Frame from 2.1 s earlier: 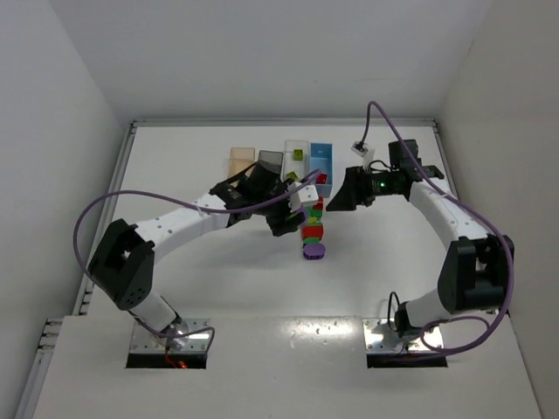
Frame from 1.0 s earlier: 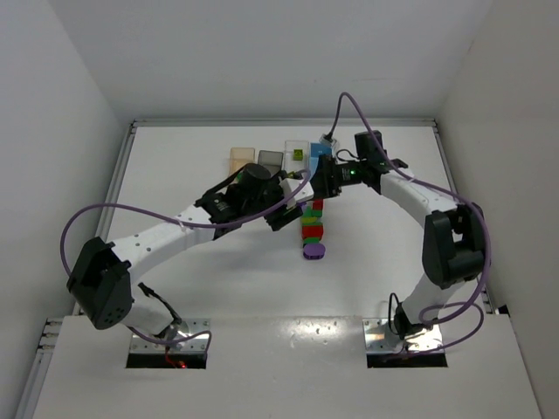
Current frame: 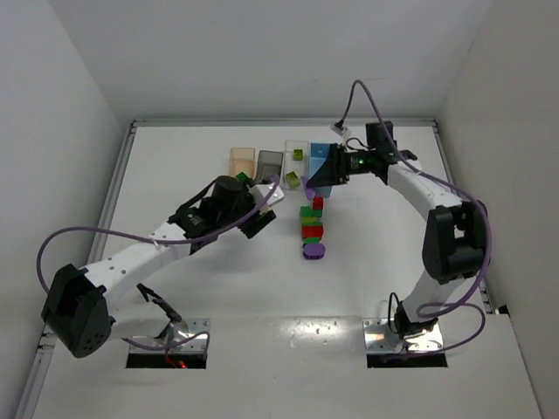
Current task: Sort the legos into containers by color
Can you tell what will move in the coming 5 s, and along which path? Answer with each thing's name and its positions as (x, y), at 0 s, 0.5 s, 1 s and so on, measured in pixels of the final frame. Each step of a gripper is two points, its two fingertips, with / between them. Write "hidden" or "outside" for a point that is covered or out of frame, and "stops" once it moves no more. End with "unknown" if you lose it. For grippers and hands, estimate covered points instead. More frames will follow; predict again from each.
purple square brick: (308, 186) (274, 178) (271, 181) hidden hidden hidden (271, 181) hidden hidden (271, 181) (271, 181)
long lime brick: hidden hidden hidden hidden (237, 191) (241, 191) (246, 191) (256, 186) (266, 180) (257, 190) (254, 192)
flat green lego plate: hidden hidden hidden hidden (225, 192) (230, 194) (235, 196) (245, 191) (255, 185) (245, 196) (242, 198)
small green brick: hidden hidden hidden hidden hidden hidden (239, 191) (247, 185) (256, 178) (246, 187) (243, 189)
small green brick: hidden hidden hidden hidden hidden hidden hidden hidden (260, 190) (252, 200) (249, 202)
robot's left gripper: (254, 200)/(266, 220) (201, 176)/(221, 188) (197, 176)/(217, 186) (216, 181)/(231, 194) (231, 185)/(243, 202) (239, 185)/(251, 204) (239, 183)/(251, 202) (229, 186)/(249, 207) (233, 199)/(242, 208) (239, 194)/(238, 198) (238, 193)/(237, 197)
robot's right gripper: (307, 185)/(309, 185) (270, 161)/(275, 160) (265, 175)/(277, 172) (252, 171)/(265, 165) (246, 191)/(253, 186) (243, 190)/(249, 189) (245, 188)/(247, 188) (260, 185)/(262, 185) (269, 175)/(270, 176) (259, 186)/(259, 187) (253, 190)/(253, 190)

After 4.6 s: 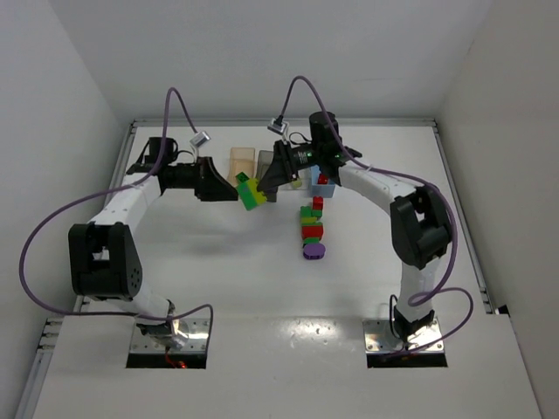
long lime brick: (256, 191) (253, 192) (251, 193) (251, 193) (254, 194) (276, 175) (293, 175) (298, 175) (298, 175) (296, 172) (287, 174)
flat green lego plate: (244, 197) (241, 198) (239, 199) (240, 200) (244, 201) (244, 210) (244, 184) (240, 180) (239, 184) (240, 188) (240, 189)
small green brick: (245, 189) (242, 189) (240, 190) (240, 191) (243, 193) (267, 173) (283, 173) (287, 173) (287, 173) (286, 170) (277, 172)
small green brick: (251, 202) (248, 203) (246, 203) (247, 203) (252, 204) (275, 185) (290, 185) (295, 185) (295, 185) (294, 183) (285, 184)
robot's left gripper: (238, 193)/(238, 197) (238, 194)/(237, 198) (238, 195)/(237, 197) (240, 197)/(239, 198) (241, 199)/(240, 200) (241, 207)/(240, 209) (232, 185)/(238, 189) (231, 173)/(239, 175) (230, 172)/(242, 175) (247, 166)/(255, 170) (267, 184)/(265, 189)
robot's right gripper: (257, 188)/(257, 188) (252, 190)/(252, 191) (250, 190)/(250, 190) (250, 189)/(250, 190) (254, 188)/(254, 189) (277, 171)/(278, 172) (292, 173)/(293, 174) (300, 171)/(301, 171) (300, 171)/(301, 171) (300, 170)/(300, 170) (287, 169)/(287, 170)

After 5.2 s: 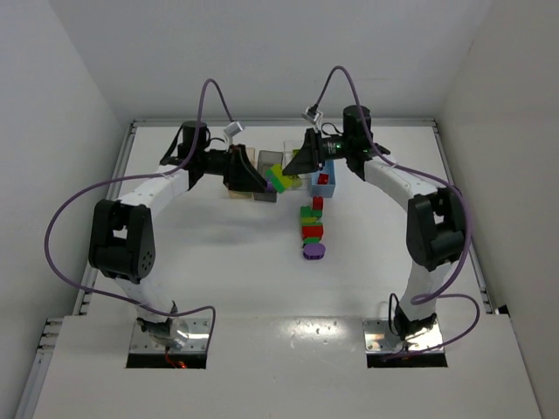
long lime brick: (282, 176) (276, 181) (274, 182) (272, 183) (270, 184) (271, 184) (275, 181) (289, 175) (299, 170) (300, 160) (295, 168)
small green brick: (272, 175) (266, 180) (264, 181) (262, 182) (261, 182) (261, 182) (256, 182) (245, 177) hidden hidden (247, 168)
small green brick: (279, 187) (274, 190) (272, 191) (271, 193) (270, 194) (267, 212) (251, 268) (216, 308) stops
robot's left gripper: (267, 184)/(265, 189) (267, 185)/(265, 190) (267, 187)/(266, 190) (267, 187)/(265, 190) (267, 188)/(265, 190) (266, 187)/(264, 189) (260, 194)/(259, 195) (245, 176)/(250, 179) (235, 169)/(246, 172) (233, 163)/(254, 168) (212, 147)/(234, 158)
robot's right gripper: (283, 172)/(283, 173) (277, 176)/(277, 177) (275, 176)/(274, 177) (271, 179)/(270, 180) (270, 179)/(269, 180) (265, 182)/(265, 183) (269, 179)/(268, 180) (282, 175)/(285, 175) (294, 169)/(299, 168) (294, 157)/(299, 156) (286, 165)/(300, 162)

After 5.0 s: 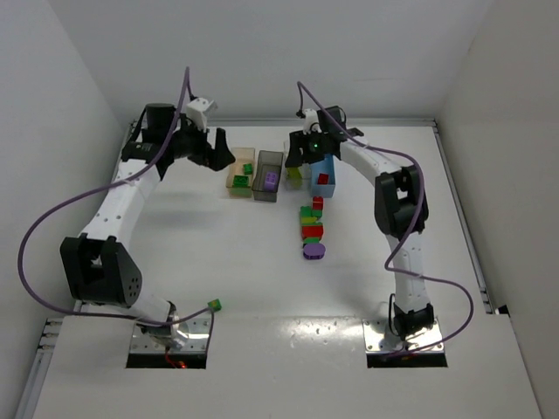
small green brick: (214, 306) (214, 306) (214, 306) (214, 306) (214, 306) hidden hidden hidden hidden hidden (246, 160)
robot's left gripper: (212, 147)/(234, 159) (212, 206)/(219, 231) (223, 257)/(216, 284) (221, 277)/(202, 299) (221, 293)/(198, 306) (229, 295)/(206, 305) (225, 302)/(207, 310) (222, 305)/(211, 310) (259, 241)/(252, 251) (259, 140)/(264, 147) (248, 155)/(255, 160)
robot's right gripper: (286, 165)/(300, 162) (287, 163)/(305, 157) (309, 160)/(330, 150) (329, 164)/(351, 155) (341, 165)/(365, 157) (350, 165)/(374, 159) (354, 166)/(377, 160) (354, 166)/(378, 160) (351, 166)/(373, 161) (348, 158)/(370, 154) (347, 159)/(369, 155)

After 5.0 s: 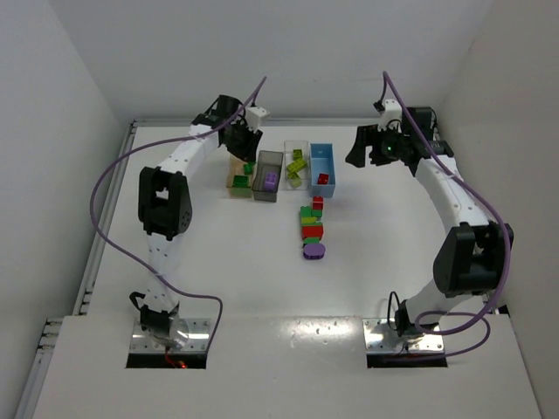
small green brick: (246, 160) (240, 170) (240, 170) (240, 170) hidden hidden (240, 170) stops
red flower brick: (317, 203) (317, 203) (317, 203) (317, 203) (317, 203) (317, 203) (317, 203) (317, 203) (313, 198) (297, 174) (284, 172)
small green brick: (316, 213) (316, 213) (316, 213) (316, 213) (316, 213) (316, 213) (316, 213) (316, 213) (313, 208) (296, 185) (283, 183)
robot's left gripper: (248, 155)/(255, 160) (234, 153)/(251, 162) (241, 149)/(256, 161) (235, 157)/(250, 171) (230, 158)/(247, 171) (229, 168)/(246, 179) (219, 165)/(238, 176) (213, 165)/(232, 175) (215, 168)/(233, 177) (225, 186)/(235, 190) (238, 190)/(238, 188)
robot's right gripper: (347, 159)/(369, 155) (347, 159)/(369, 155) (332, 190)/(347, 175) (317, 204)/(321, 195) (305, 190)/(320, 184) (314, 201)/(336, 202) (310, 202)/(330, 203) (308, 199)/(324, 200) (314, 200)/(323, 201) (300, 176)/(308, 176) (282, 175)/(285, 178)

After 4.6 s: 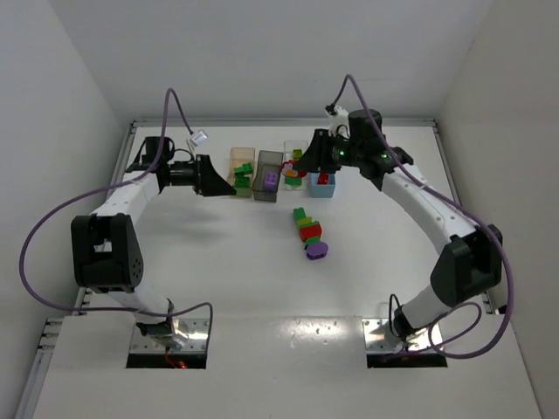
red flower brick: (293, 169) (282, 172) (270, 176) (268, 173) (270, 168) (283, 160) (282, 154) (280, 148) (273, 149) (267, 149) (269, 146)
small green brick: (293, 181) (281, 183) (269, 186) (266, 183) (268, 178) (281, 171) (280, 165) (278, 159) (271, 160) (266, 161) (266, 164)
robot's left gripper: (230, 188)/(236, 191) (239, 189)/(239, 186) (253, 190)/(252, 188) (253, 191)/(252, 191) (269, 195)/(265, 202) (246, 188)/(254, 187) (268, 164)/(267, 159) stops
robot's right gripper: (295, 167)/(302, 167) (280, 174)/(282, 177) (274, 174)/(276, 177) (269, 165)/(272, 168) (277, 165)/(279, 169) (289, 157)/(291, 160) (290, 158)/(292, 162) (286, 145)/(288, 149) (279, 147)/(281, 150) (272, 145)/(274, 148) (272, 145)/(274, 148)

